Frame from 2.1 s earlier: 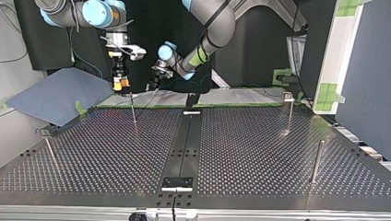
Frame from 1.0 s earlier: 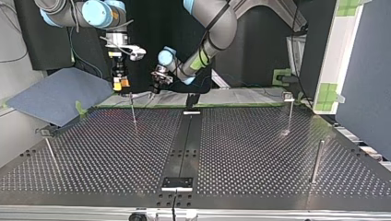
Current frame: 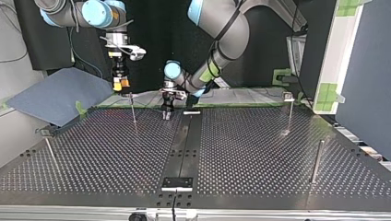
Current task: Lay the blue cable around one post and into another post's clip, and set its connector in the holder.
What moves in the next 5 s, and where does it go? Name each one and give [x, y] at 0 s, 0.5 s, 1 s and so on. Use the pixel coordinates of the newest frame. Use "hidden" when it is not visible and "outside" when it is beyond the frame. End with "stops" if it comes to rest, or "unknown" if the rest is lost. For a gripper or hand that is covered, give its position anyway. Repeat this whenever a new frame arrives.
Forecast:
blue cable: [198, 95] [197, 96] [198, 98] [200, 103] [201, 109] [201, 113] [200, 112] [200, 110] [201, 109] stops
robot's left gripper: [166, 118] [162, 119] [170, 118] [183, 116] [189, 120] [201, 126] [202, 120] [209, 119] [219, 116] [234, 115] [252, 116]

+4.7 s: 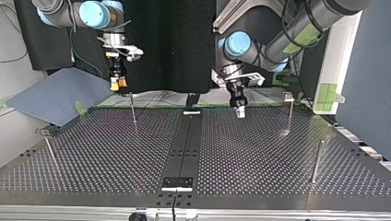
blue cable: [203, 107] [204, 106] [202, 103] [199, 102] [200, 104] [202, 106] [205, 108] [208, 110] [212, 110] stops
robot's left gripper: [241, 116] [259, 112] [246, 109] [237, 111] [235, 116] [242, 118] [252, 121] [264, 122] [273, 123] [280, 124] [270, 126]

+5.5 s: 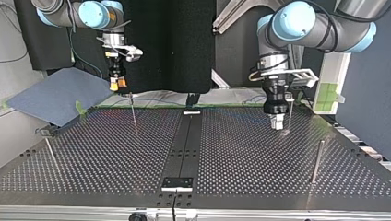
blue cable: [214, 112] [219, 114] [227, 117] [237, 122] [247, 126] [253, 130] [259, 133] [264, 136] stops
robot's left gripper: [277, 126] [284, 132] [298, 138] [312, 145] [324, 151] [334, 156] [343, 161] [371, 167] [360, 168] [365, 169] [360, 167]

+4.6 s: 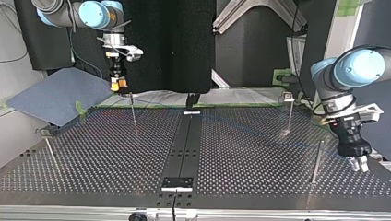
blue cable: [264, 136] [264, 136] [259, 134] [257, 134] [256, 134] [256, 134] [254, 135] [249, 138] stops
robot's left gripper: [361, 168] [361, 167] [343, 160] [333, 158] [328, 153] [331, 157] [320, 149] [307, 137] [301, 130] [291, 121] [283, 112]

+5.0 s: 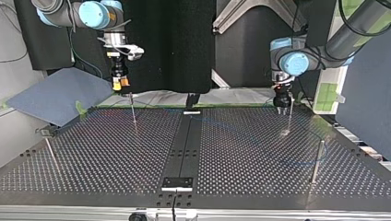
robot's left gripper: [283, 112] [275, 113] [268, 110] [269, 110] [268, 104] [267, 103] [271, 104] [270, 100] [266, 97] [270, 105] [262, 102]

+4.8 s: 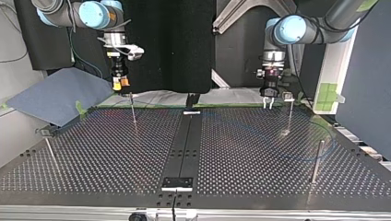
robot's left gripper: [268, 107] [255, 93] [245, 82] [237, 76] [229, 65] [227, 64] [247, 63] [256, 66] [251, 67] stops
robot's right gripper: [120, 84] [121, 84] [124, 84] [135, 81] [147, 74] [158, 61] stops

